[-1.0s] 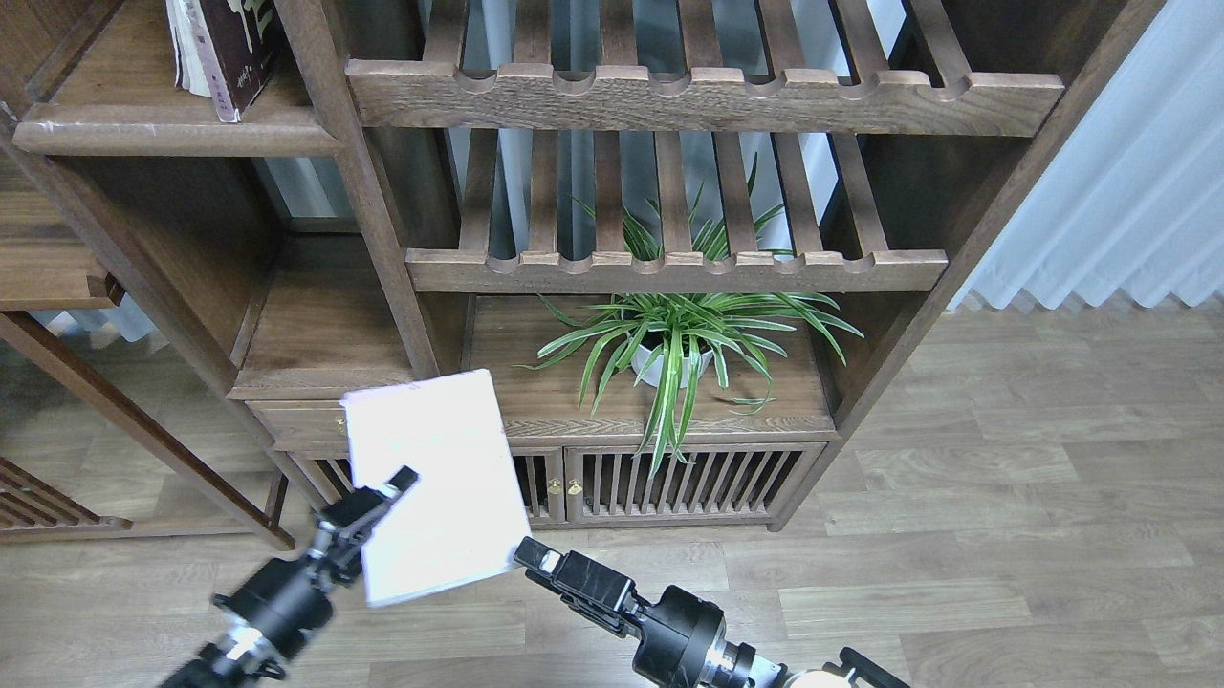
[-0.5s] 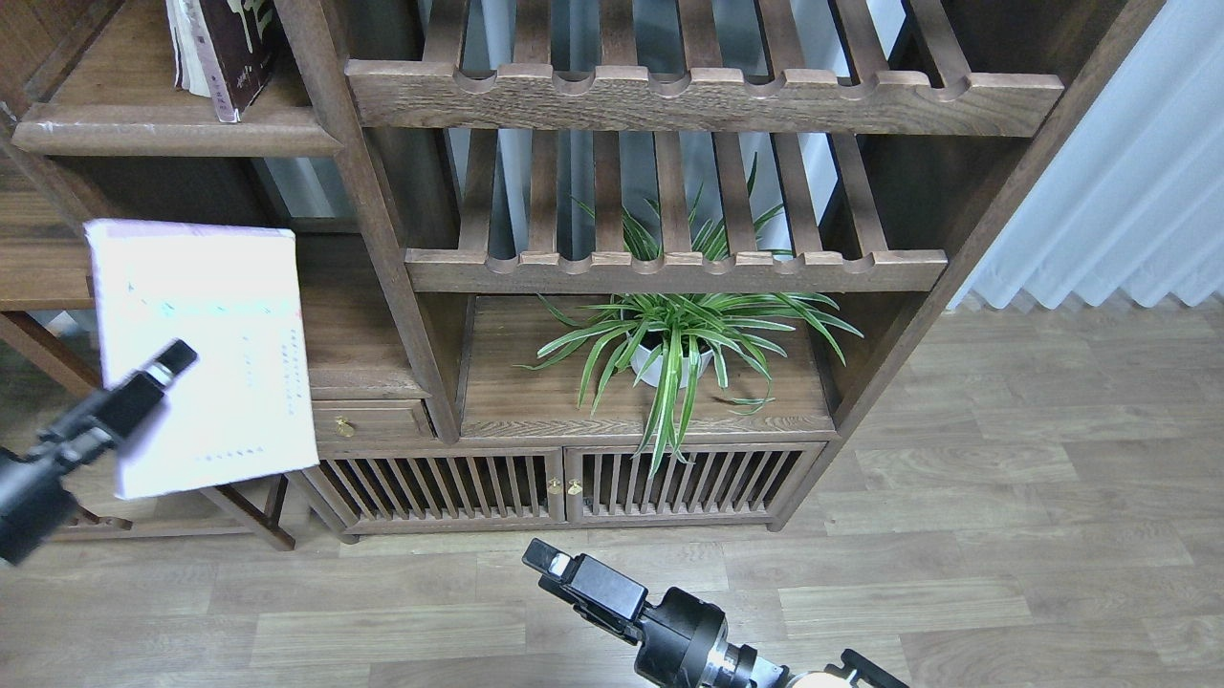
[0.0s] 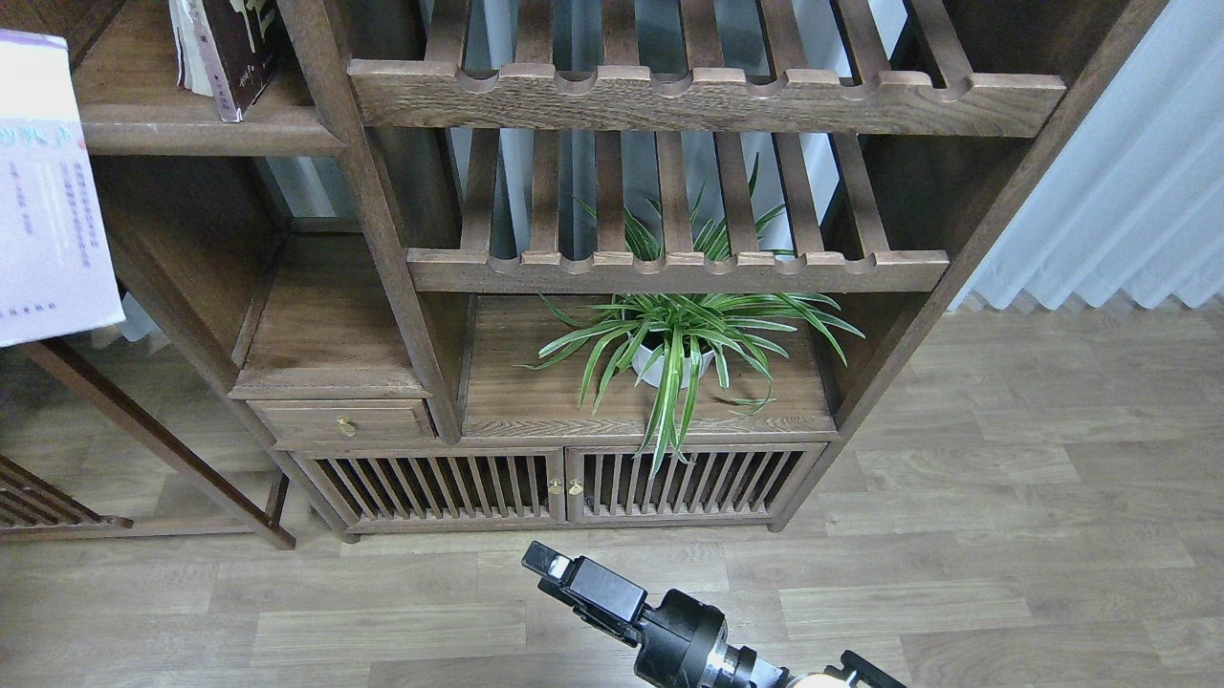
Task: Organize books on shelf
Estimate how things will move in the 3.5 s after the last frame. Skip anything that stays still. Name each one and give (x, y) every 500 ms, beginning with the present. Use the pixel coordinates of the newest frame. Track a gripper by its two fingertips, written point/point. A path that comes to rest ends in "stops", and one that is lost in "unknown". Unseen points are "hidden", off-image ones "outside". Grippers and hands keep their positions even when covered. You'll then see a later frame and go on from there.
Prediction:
white paperback book: (19, 189) (14, 66) (24, 4) (62, 7) (109, 23) (163, 31) stops
robot's left gripper: outside outside outside outside outside outside outside/(132, 32) (154, 135)/(187, 196)
robot's right gripper: (558, 522)/(510, 605) (561, 521)/(512, 604) (561, 520)/(511, 604) (560, 520)/(511, 603) (561, 519)/(511, 602) (564, 514)/(514, 596) (576, 493)/(524, 572) (590, 467)/(533, 541)

